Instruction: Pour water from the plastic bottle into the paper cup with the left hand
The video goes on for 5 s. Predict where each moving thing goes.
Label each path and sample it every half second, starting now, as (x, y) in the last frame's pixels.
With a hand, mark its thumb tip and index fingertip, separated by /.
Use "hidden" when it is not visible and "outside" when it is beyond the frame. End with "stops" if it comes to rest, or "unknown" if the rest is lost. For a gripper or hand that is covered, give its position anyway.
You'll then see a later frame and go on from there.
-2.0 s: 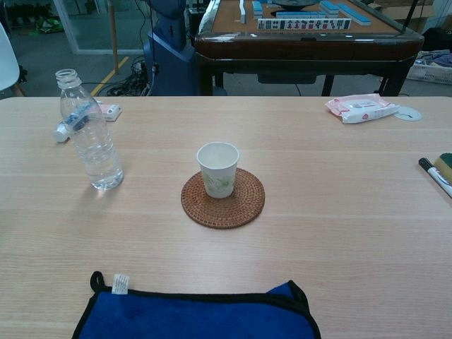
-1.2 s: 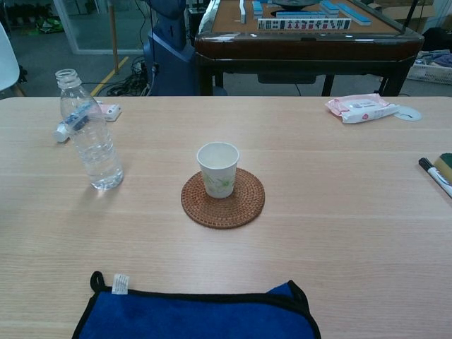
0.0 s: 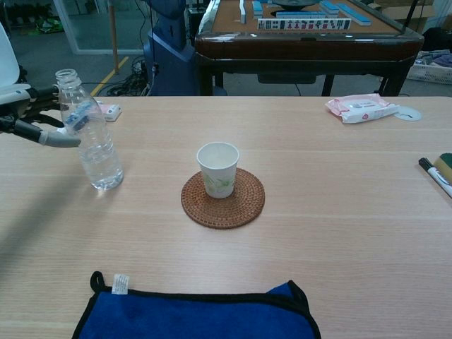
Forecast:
clear plastic water bottle: (90, 134) (90, 134) (98, 134) (98, 134) (99, 131) (97, 118) (96, 118) (100, 117) (97, 121) (97, 127) (105, 129)
robot hand: (80, 142)/(64, 90) (97, 146)/(80, 104) (111, 153)/(94, 115) (112, 151)/(96, 117) (115, 148)/(98, 114) (114, 139)/(97, 99) (111, 146)/(103, 94) (110, 146)/(112, 94) (103, 146)/(116, 94) (95, 150)/(114, 101) (97, 156)/(121, 108)

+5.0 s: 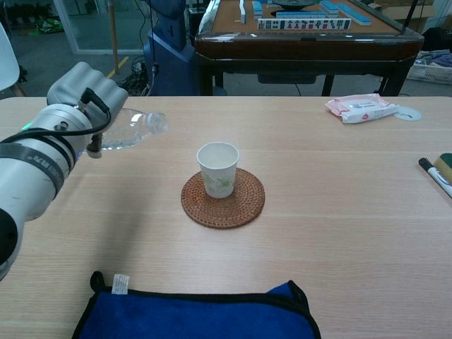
clear plastic water bottle: (105, 129) (111, 131) (116, 131) (123, 130) (124, 123) (124, 121) (128, 128) (136, 136) (134, 134) (114, 122) (95, 112)
robot hand: (97, 156)/(121, 108) (105, 157)/(129, 110) (110, 157)/(136, 111) (116, 156)/(144, 111) (114, 150)/(145, 107) (114, 148)/(145, 105) (121, 154)/(148, 110) (133, 160)/(154, 115) (130, 159)/(147, 108) (121, 146)/(124, 96) (112, 136)/(93, 88)

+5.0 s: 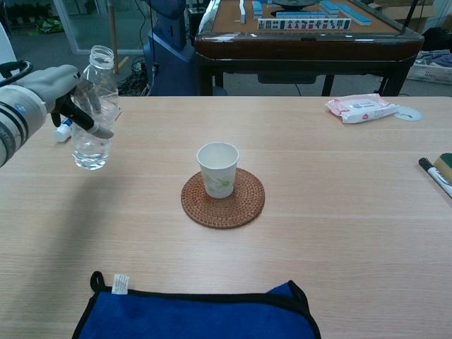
clear plastic water bottle: (95, 112) (85, 115) (74, 118) (69, 122) (69, 128) stops
robot hand: (112, 136)/(93, 88) (106, 134)/(78, 93) (97, 133)/(64, 98) (93, 136)/(58, 104) (93, 141)/(58, 109) (88, 144)/(57, 110) (85, 147)/(54, 110) (79, 148)/(49, 105) (48, 150)/(40, 102) outside outside

